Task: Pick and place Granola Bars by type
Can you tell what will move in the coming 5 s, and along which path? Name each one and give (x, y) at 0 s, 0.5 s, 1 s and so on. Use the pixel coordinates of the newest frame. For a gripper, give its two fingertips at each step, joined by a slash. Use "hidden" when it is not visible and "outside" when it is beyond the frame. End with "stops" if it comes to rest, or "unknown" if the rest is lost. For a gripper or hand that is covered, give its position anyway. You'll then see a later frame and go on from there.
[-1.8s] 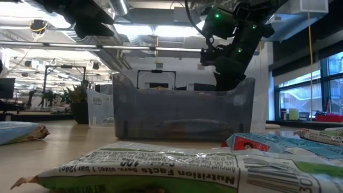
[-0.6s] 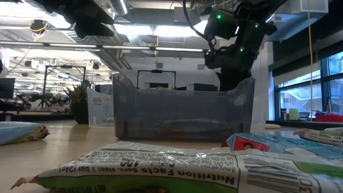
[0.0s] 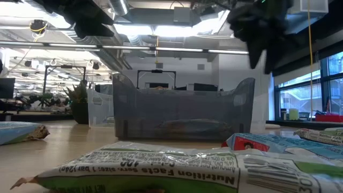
red and white granola bar: (324, 137) (324, 137) (324, 137) (324, 137) (323, 138) (318, 103) (283, 101) (247, 99) hidden hidden hidden
robot's right gripper: (254, 68)/(267, 74) (301, 75)/(322, 81) (319, 117)/outside (341, 153)/outside outside (335, 103)/outside (240, 57)/(245, 62) (218, 79)/(220, 82) (220, 104)/(221, 105) (221, 108)/(224, 109) (265, 76)/(264, 81)

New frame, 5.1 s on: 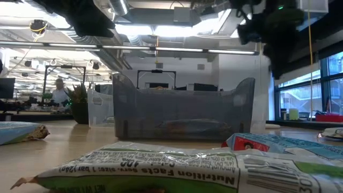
green and white granola bar: (339, 134) (339, 134) (339, 134) (339, 134) (340, 135) (340, 134) (326, 112) (256, 33) (207, 34) (195, 76) (191, 100)
robot's left gripper: (114, 36)/(115, 28) (116, 33)/(117, 24) stops
robot's right gripper: (280, 75)/(278, 79) (304, 72)/(293, 71) outside/(323, 84) outside/(338, 127) outside/(336, 136) outside/(342, 138) outside (247, 25)/(245, 28) (187, 17)/(187, 21) (181, 71)/(181, 74) (183, 94)/(183, 96)

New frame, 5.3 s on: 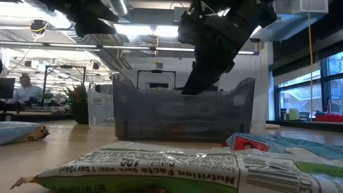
robot's right gripper: (184, 93)/(184, 97) (218, 39)/(220, 51) (322, 34)/outside outside outside outside outside outside outside (328, 110)/(337, 110) (237, 29)/(241, 30)

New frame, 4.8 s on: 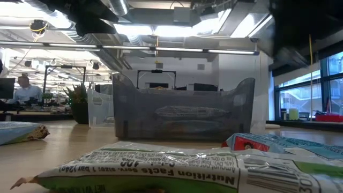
dark and white granola bar: (281, 51) (205, 24) (155, 50) (147, 87) (149, 99) hidden hidden hidden hidden hidden hidden
robot's left gripper: (117, 32)/(119, 21) (117, 32)/(119, 20) (116, 33)/(121, 20) (116, 33)/(121, 20) (116, 33)/(121, 20) (117, 31)/(120, 17) (120, 19)/(119, 4) (102, 50)/(104, 39) (21, 92)/(42, 90) outside/(9, 127) outside/(4, 145)
robot's right gripper: (272, 56)/(279, 57) (204, 30)/(207, 30) (155, 53)/(156, 55) (147, 95)/(148, 95) (148, 100)/(149, 100) (156, 72)/(160, 76) (213, 36)/(218, 43) (241, 45)/(244, 51) (248, 54)/(248, 57) stops

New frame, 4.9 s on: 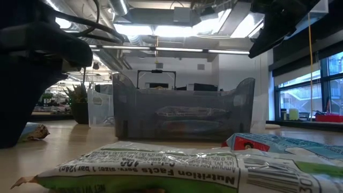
light blue granola bar: (15, 132) (25, 106) (31, 65) hidden hidden hidden hidden hidden hidden (214, 47) (221, 100)
robot's left gripper: outside/(6, 145) outside (107, 29)/(113, 22) outside outside outside outside outside outside outside (170, 8)/outside
robot's right gripper: (250, 53)/(249, 57) (250, 53)/(249, 57) (245, 48)/(244, 53) outside outside outside outside outside outside (215, 55)/(217, 59) (221, 100)/(222, 100)

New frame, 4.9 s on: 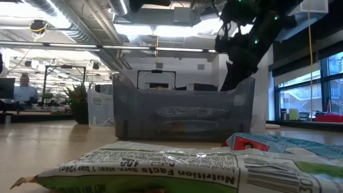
green and white granola bar: (190, 172) (190, 172) (190, 172) (190, 172) (190, 172) (190, 172) (190, 172) (188, 170) (178, 140) (170, 31) (172, 63)
robot's left gripper: (169, 5)/outside (170, 8)/outside outside outside (209, 26)/outside (188, 82)/(185, 57) (166, 146)/(142, 179) (156, 172)/outside (153, 128)/(146, 131) outside (161, 68)/(163, 67)
robot's right gripper: (220, 94)/(222, 94) (223, 95)/(224, 95) (230, 64)/(229, 69) (239, 60)/(237, 65) (246, 70)/(243, 74) (256, 89)/(254, 92) (255, 88)/(252, 91) (255, 88)/(252, 91) (255, 87)/(252, 91) (258, 87)/(255, 91) (264, 86)/(262, 92)

